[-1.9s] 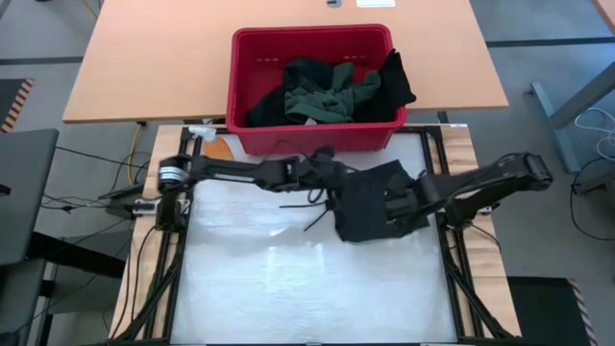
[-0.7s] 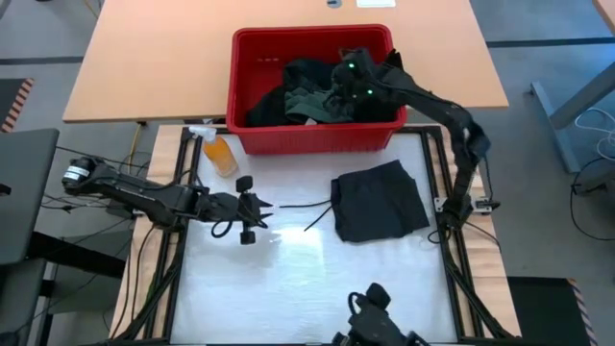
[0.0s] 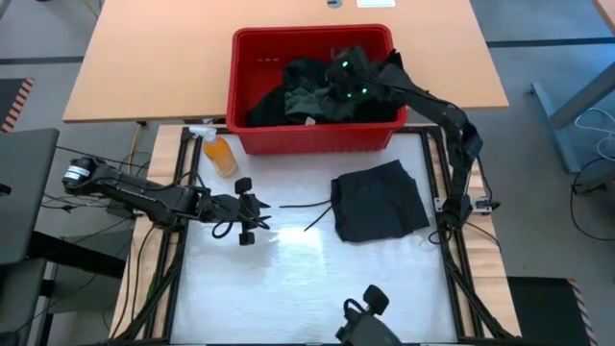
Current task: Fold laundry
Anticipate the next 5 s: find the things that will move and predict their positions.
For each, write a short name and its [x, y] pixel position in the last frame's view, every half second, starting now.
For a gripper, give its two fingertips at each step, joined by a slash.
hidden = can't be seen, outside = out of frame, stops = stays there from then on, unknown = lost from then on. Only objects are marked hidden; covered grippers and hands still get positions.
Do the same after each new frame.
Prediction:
dark green shirt: [328, 97] [367, 95] [365, 182] [348, 244] [343, 246] [340, 246] [338, 246] [337, 246] [300, 253] [287, 254] [286, 254]
left gripper: [271, 207]/[272, 216] [274, 203]/[275, 214] [280, 220]/[278, 231] [288, 240]/[286, 251] [294, 231]/[292, 243] [297, 221]/[296, 229] [292, 217]/[294, 222] [293, 225]/[294, 230] [261, 251]/[259, 256] [250, 256]/[248, 261] [249, 256]/[247, 260]
right gripper: [324, 100]/[322, 96] [413, 67]/[411, 62] [401, 129]/[400, 123] [342, 194]/[342, 189] [320, 211]/[320, 201] [305, 219]/[307, 206] [298, 220]/[300, 209] [300, 232]/[302, 219] [323, 233]/[323, 221] [315, 226]/[314, 216] [315, 236]/[313, 226]

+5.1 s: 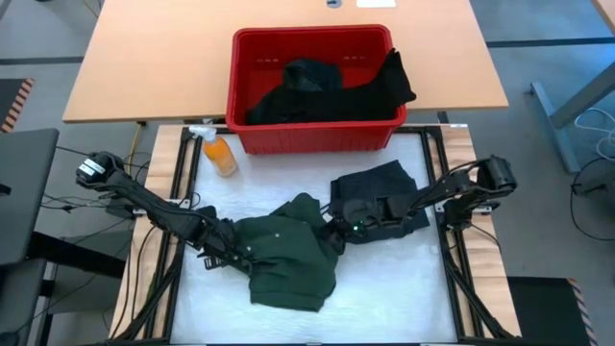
dark green shirt: [286, 254] [290, 255] [291, 224] [275, 203] [281, 260] [282, 264] [282, 264] [281, 265] [280, 267] [278, 270] [276, 273]
left gripper: [249, 256]/[247, 260] [255, 254]/[253, 259] [247, 210]/[246, 215] [196, 202]/[194, 207] [204, 245]/[200, 248] [207, 250]/[203, 253] [207, 250]/[203, 253] [207, 249]/[203, 252] [205, 245]/[201, 248] [202, 240]/[198, 244] [200, 246]/[196, 249]
right gripper: [316, 239]/[314, 229] [312, 245]/[311, 241] [325, 190]/[325, 185] [332, 220]/[331, 214] [311, 275]/[308, 269] [316, 230]/[313, 222] [322, 236]/[319, 231] [330, 246]/[326, 243] [344, 270]/[341, 267] [359, 294]/[356, 290] [355, 291]/[352, 287]

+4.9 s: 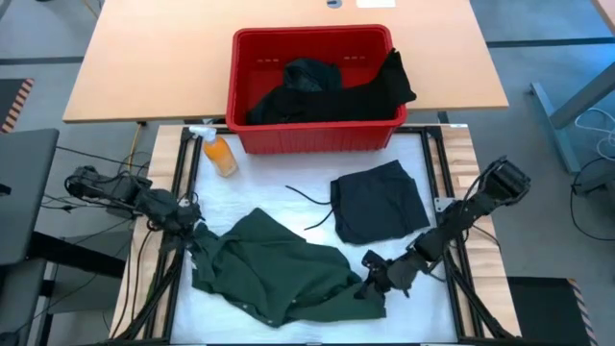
dark green shirt: [277, 274] [272, 270] [275, 274] [275, 274] [275, 274] [275, 274] [275, 274] [288, 252] [291, 243] [286, 246] [283, 246]
right gripper: [357, 298]/[355, 294] [346, 262]/[344, 259] [368, 295]/[366, 290] [322, 263]/[319, 256] [286, 244]/[281, 235] [276, 237]/[270, 231] [266, 226]/[263, 223] [273, 201]/[272, 196] [292, 204]/[293, 198] [293, 187]/[289, 185] [268, 217]/[265, 211]

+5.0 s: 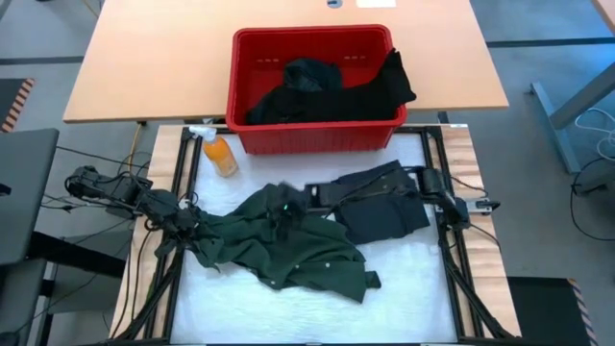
dark green shirt: [283, 246] [283, 246] [287, 254] [291, 262] [295, 268] [299, 274] stops
left gripper: [201, 246]/[197, 249] [201, 246]/[197, 249] [210, 248]/[206, 251] [218, 249]/[215, 253] [222, 250]/[218, 254] [221, 251]/[217, 254] [221, 251]/[217, 255] [221, 251]/[217, 254] [222, 248]/[216, 253] [225, 238]/[212, 248] [235, 241]/[223, 255]
right gripper: [268, 217]/[265, 211] [270, 226]/[266, 223] [290, 253]/[286, 249] [309, 280]/[306, 276] [307, 278]/[303, 272] [289, 255]/[285, 247] [265, 246]/[260, 238] [258, 251]/[254, 244] [258, 249]/[255, 245] [260, 253]/[257, 249] [260, 253]/[257, 250]

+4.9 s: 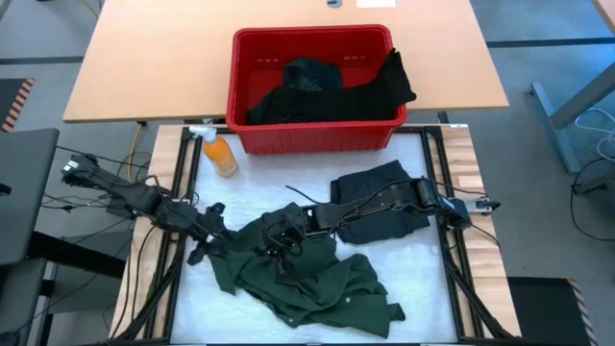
dark green shirt: [301, 276] [301, 276] [302, 276] [300, 274] [298, 272] [297, 266] [298, 249] [299, 231] [299, 218] [293, 226] [287, 234]
left gripper: [234, 239]/[221, 254] [242, 247]/[233, 260] [243, 251]/[239, 259] [231, 250]/[228, 254] [221, 249]/[218, 252] [214, 243]/[211, 247] [204, 218]/[202, 222] [194, 192]/[192, 197] [186, 180]/[185, 184] [188, 218]/[186, 222] [190, 249]/[187, 253]
right gripper: [260, 255]/[258, 251] [260, 249]/[257, 245] [261, 247]/[257, 242] [280, 244]/[276, 235] [320, 260]/[317, 251] [359, 280]/[358, 271] [371, 253]/[370, 245] [383, 226]/[382, 219] [391, 209]/[392, 203] [389, 236]/[389, 231] [383, 256]/[384, 251]

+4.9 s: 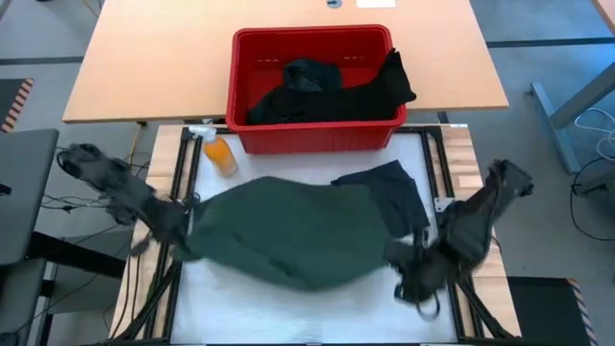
dark green shirt: [288, 233] [282, 239] [277, 245] [272, 250] [272, 250] [273, 252] [279, 261] [285, 270] [290, 278] stops
left gripper: [190, 249]/[187, 253] [189, 251]/[186, 255] [188, 254]/[184, 257] [186, 256]/[183, 259] [187, 256]/[183, 259] [189, 260]/[185, 263] [195, 283]/[191, 286] [201, 305]/[197, 309] [207, 319]/[203, 325] [217, 301]/[212, 310] [233, 289]/[227, 300]
right gripper: [386, 258]/[387, 253] [371, 248]/[371, 241] [356, 238]/[355, 230] [347, 241]/[346, 231] [361, 278]/[363, 270] [366, 284]/[368, 279] [372, 292]/[374, 287] [379, 299]/[380, 295] [379, 301]/[380, 296] [358, 277]/[357, 269] [342, 256]/[340, 246]

